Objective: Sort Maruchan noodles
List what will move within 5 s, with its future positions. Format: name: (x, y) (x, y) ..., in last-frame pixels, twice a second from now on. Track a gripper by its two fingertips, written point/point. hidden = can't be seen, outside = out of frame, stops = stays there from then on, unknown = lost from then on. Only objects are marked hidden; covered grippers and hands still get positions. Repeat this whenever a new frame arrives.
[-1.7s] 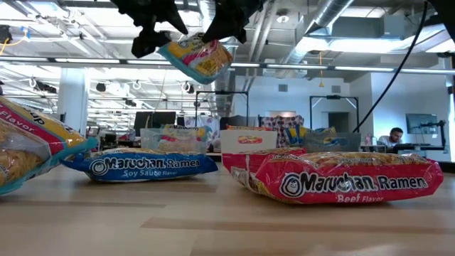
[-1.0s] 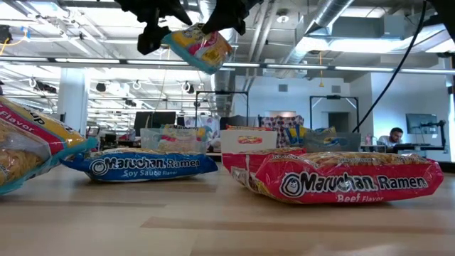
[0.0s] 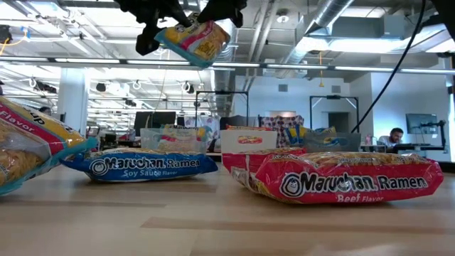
yellow and teal ramen packet: (193, 42) (187, 51) (181, 60) (173, 70) (169, 86) (171, 107) (168, 129) (172, 136) (175, 141) stops
robot's left gripper: (185, 44)/(190, 28) (186, 39)/(188, 33) (182, 49)/(183, 44) (168, 56)/(169, 55) (166, 77)/(167, 77) (171, 99)/(170, 98) (170, 116)/(168, 116) (174, 122)/(172, 122) (173, 121)/(170, 122) (174, 97)/(173, 97) (167, 72)/(169, 65)
robot's right gripper: (198, 19)/(198, 19) (197, 18)/(198, 21) (212, 21)/(214, 27) (226, 25)/(228, 30) (227, 29)/(229, 34) (227, 30)/(230, 35) (228, 30)/(230, 35) (228, 31)/(230, 35) (228, 31)/(230, 35) (234, 34)/(236, 39) (262, 43)/(263, 48)

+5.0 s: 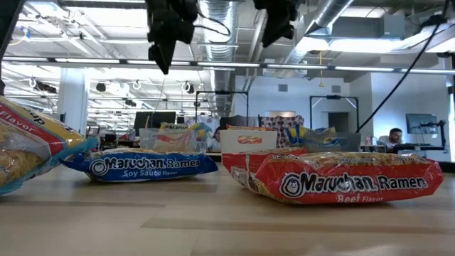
red beef ramen packet: (264, 160) (264, 160) (264, 160) (264, 160) (264, 160) (264, 160) (264, 160) (264, 160) (262, 160) (253, 158) (249, 152)
robot's left gripper: (167, 72)/(169, 65) (165, 44)/(167, 36) (160, 41)/(162, 31) (162, 38)/(163, 28) (158, 38)/(159, 28) stops
robot's right gripper: (262, 43)/(263, 48) (287, 61)/(291, 66) (306, 82)/(311, 88) (316, 98)/(323, 105) (316, 112)/(324, 118) (319, 115)/(327, 123) (312, 123)/(328, 136) (307, 137)/(322, 150) (286, 144)/(299, 159) (272, 157)/(282, 169) (276, 164)/(277, 164)

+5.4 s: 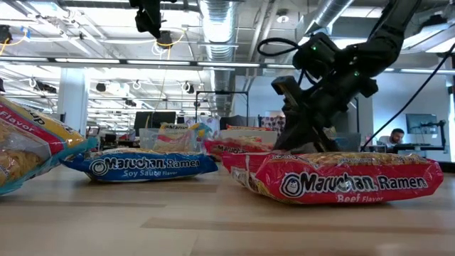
red beef ramen packet: (245, 154) (239, 138) (233, 116) (244, 112) (246, 120) (244, 127) (243, 130) (245, 134) stops
robot's right gripper: (272, 150)/(272, 150) (261, 137)/(261, 137) (250, 112)/(250, 112) (264, 106)/(264, 106) (262, 119)/(262, 119) (262, 126)/(262, 126) (260, 126)/(261, 126) (257, 126)/(262, 128) (256, 127)/(261, 130) (254, 119)/(260, 122) (240, 92)/(245, 95)

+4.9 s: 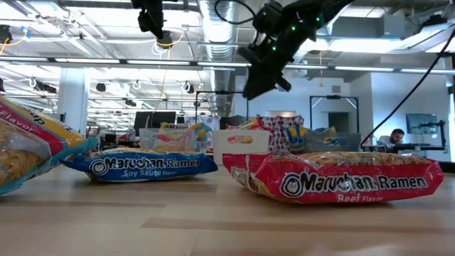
robot's left gripper: (162, 37)/(162, 27) (180, 28)/(180, 16) (182, 19)/(181, 4) (182, 22)/(181, 8) (182, 22)/(180, 9) (182, 22)/(180, 9) (182, 22)/(180, 9) (175, 12)/outside outside (132, 5)/outside outside
robot's right gripper: (242, 96)/(247, 99) (241, 81)/(245, 84) (242, 100)/(245, 103) (246, 120)/(250, 122) (253, 140)/(257, 141) (251, 143)/(255, 144) (253, 150)/(258, 151) (257, 131)/(261, 133) (262, 88)/(266, 91) (264, 45)/(269, 51) (313, 28)/(317, 36)

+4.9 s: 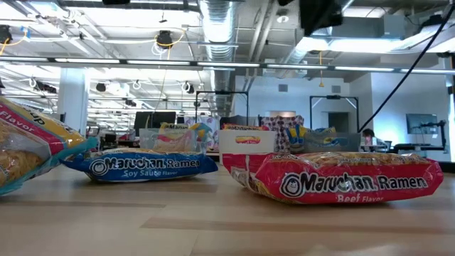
blue soy sauce ramen packet: (141, 165) (141, 165) (141, 165) (141, 165) (141, 165) (141, 165) (144, 164) (160, 161) (163, 154) (159, 123) (175, 77)
robot's left gripper: outside outside outside (156, 47)/(153, 31) (154, 82)/(159, 69) (156, 116)/(160, 105) (143, 161)/(146, 157) (151, 183)/(153, 184) (155, 174)/(155, 174) (172, 113)/(172, 113) (183, 68)/(183, 68)
robot's right gripper: (301, 29)/(305, 37) (374, 39)/(377, 46) outside outside outside outside (441, 36)/(444, 40) (440, 35)/(443, 40) (428, 38)/(433, 43) (394, 50)/(401, 53) (324, 8)/(330, 19)

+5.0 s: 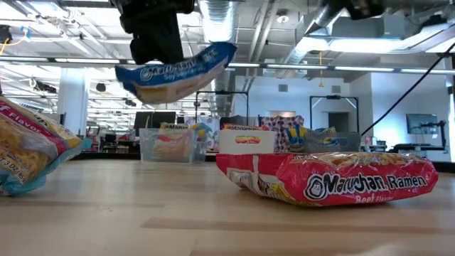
blue soy sauce ramen packet: (175, 77) (181, 61) (184, 59) (189, 58) (196, 56) (204, 55) (205, 56) (212, 62) (227, 77) (252, 63) (277, 48)
robot's left gripper: (183, 68)/(183, 68) (188, 53)/(188, 53) (190, 53)/(190, 53) (197, 48)/(197, 48) (200, 48)/(200, 48) (207, 46)/(207, 46) (208, 46)/(208, 46) (205, 40)/(207, 28) (212, 4)/outside outside outside
robot's right gripper: (324, 8)/(330, 19) (261, 6)/(266, 17) (245, 13)/(251, 26) (235, 29)/(246, 53) (218, 32)/(229, 59) (216, 35)/(224, 52) (220, 44)/(221, 45) (222, 44)/(223, 45) (233, 53)/(233, 54) (260, 38)/(260, 38) (282, 29)/(282, 29)

